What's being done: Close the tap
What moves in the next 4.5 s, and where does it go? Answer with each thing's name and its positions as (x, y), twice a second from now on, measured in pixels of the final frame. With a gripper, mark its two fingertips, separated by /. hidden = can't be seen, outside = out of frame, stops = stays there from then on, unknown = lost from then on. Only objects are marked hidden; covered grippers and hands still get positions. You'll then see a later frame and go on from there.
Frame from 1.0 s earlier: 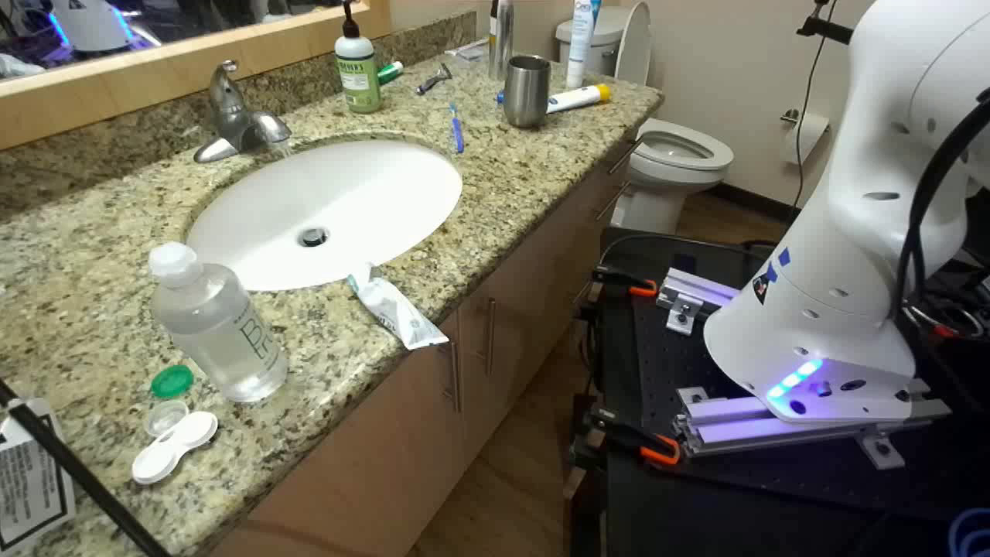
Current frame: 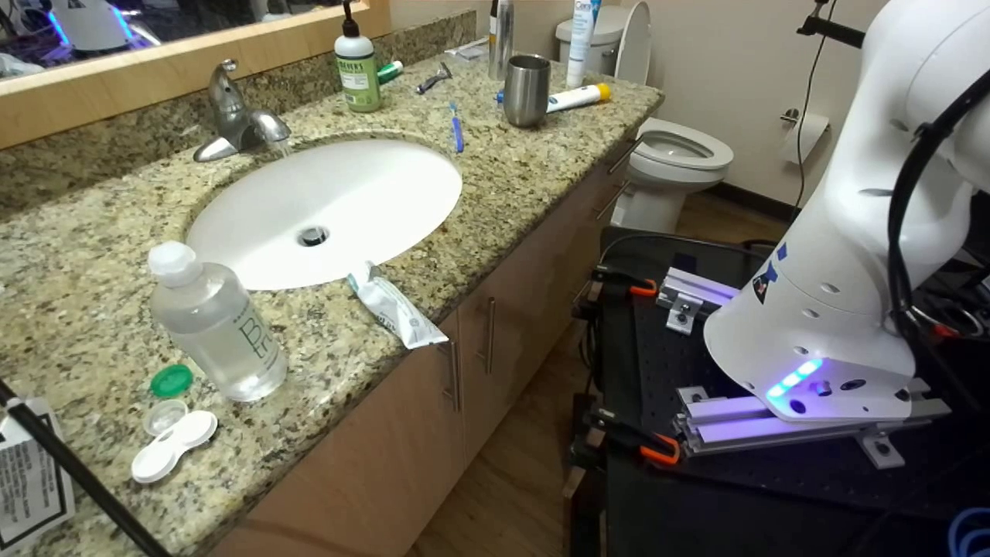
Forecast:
black robot gripper: outside outside outside (244, 22)/(311, 39) (229, 31)/(299, 45) (210, 44)/(282, 56) (205, 48)/(278, 61) (209, 46)/(282, 60) (217, 58)/(289, 72) (233, 81)/(304, 94)

